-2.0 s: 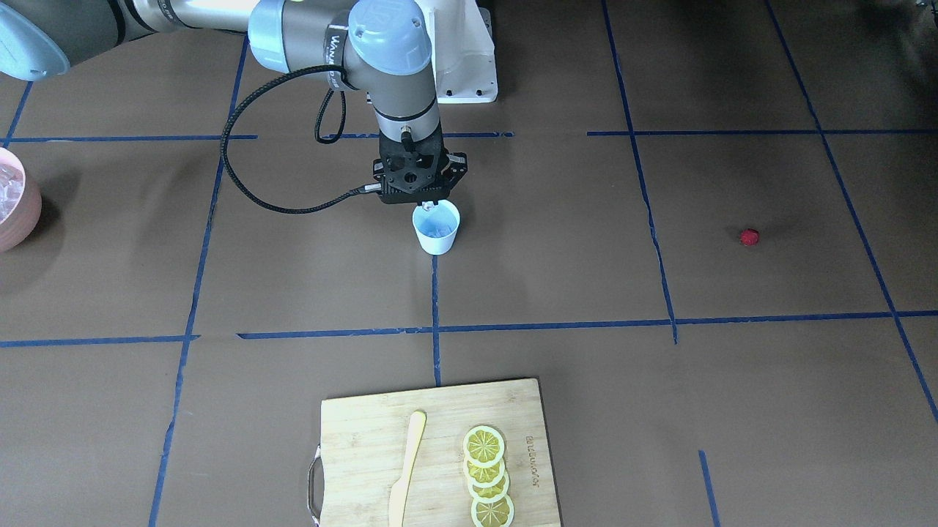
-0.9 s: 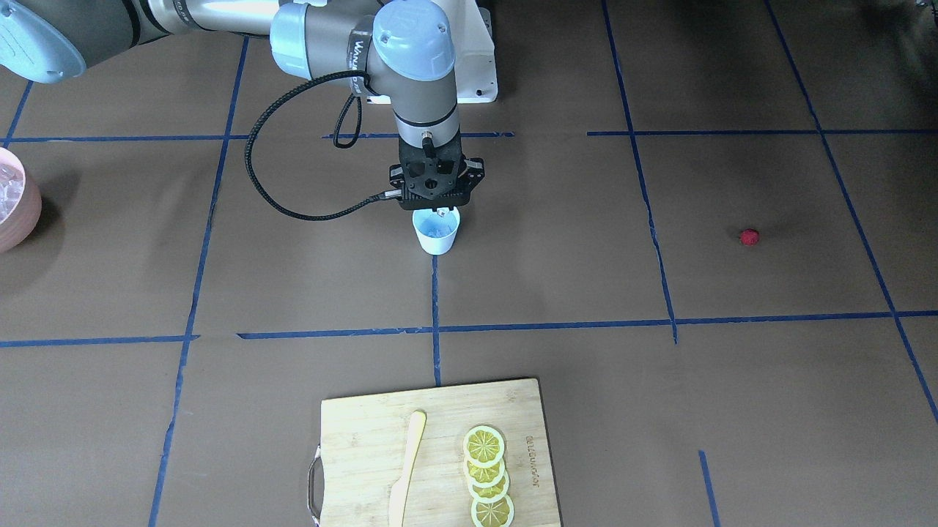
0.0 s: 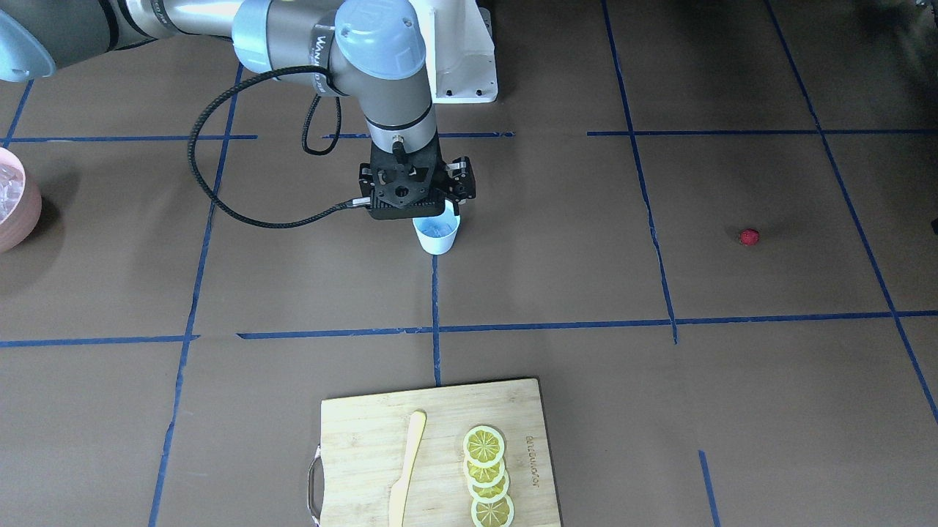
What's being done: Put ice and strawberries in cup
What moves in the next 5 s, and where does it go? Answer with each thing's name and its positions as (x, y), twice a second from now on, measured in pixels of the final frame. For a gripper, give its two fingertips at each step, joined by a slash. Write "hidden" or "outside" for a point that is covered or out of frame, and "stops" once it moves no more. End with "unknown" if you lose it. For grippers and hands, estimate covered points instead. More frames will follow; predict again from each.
red strawberry: (749, 236) (749, 236) (749, 236) (749, 236) (749, 236) (749, 236) (749, 236) (749, 236) (731, 235) (711, 234) (603, 225)
left gripper: (390, 215)/(457, 211) (293, 220)/(364, 213) (204, 223)/(277, 214) (130, 224)/(205, 215) (127, 225)/(203, 216) (126, 225)/(202, 217) (126, 225)/(202, 217) (126, 225)/(202, 217) (119, 222)/(195, 213) (111, 218)/(187, 210) (89, 214)/(165, 207)
right gripper: outside (852, 217)/(913, 218) (802, 218)/(860, 217) (750, 221)/(806, 217) (732, 232)/(784, 228) (724, 236)/(775, 233) (729, 238)/(769, 235) (739, 239)/(761, 236) (722, 237)/(743, 234) (701, 236)/(723, 231) (593, 225)/(614, 223)

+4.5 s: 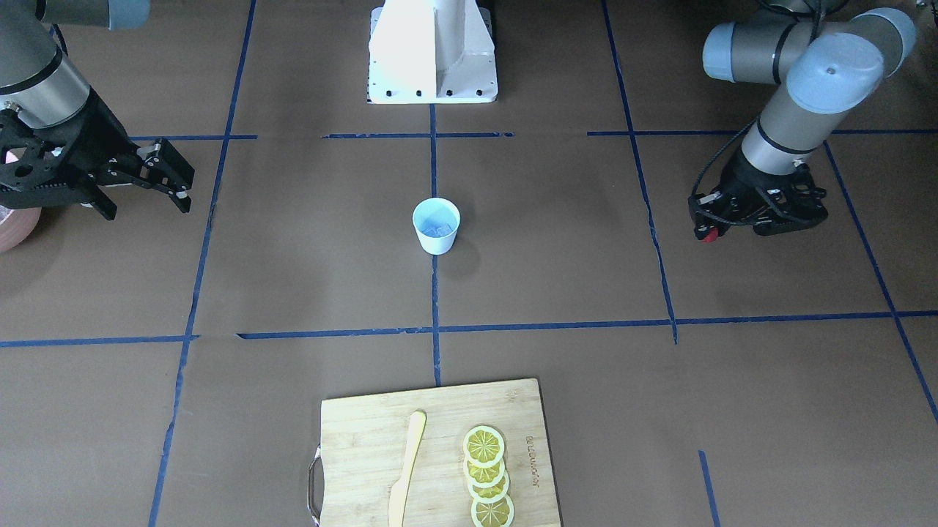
red strawberry: (709, 234) (593, 224) (478, 214) (460, 218) (442, 223) (428, 227) stops
left gripper: (110, 218)/(186, 209) (87, 214)/(163, 206) (65, 209)/(141, 203) (62, 210)/(139, 204) (60, 210)/(137, 205) (59, 211)/(135, 205) outside outside outside outside outside
right gripper: (699, 236)/(721, 231) (583, 224)/(604, 222) (467, 212)/(488, 212) (449, 215)/(472, 215) (430, 217)/(457, 217) (432, 220)/(463, 220) (531, 226)/(571, 226) (629, 231)/(678, 231) outside outside outside

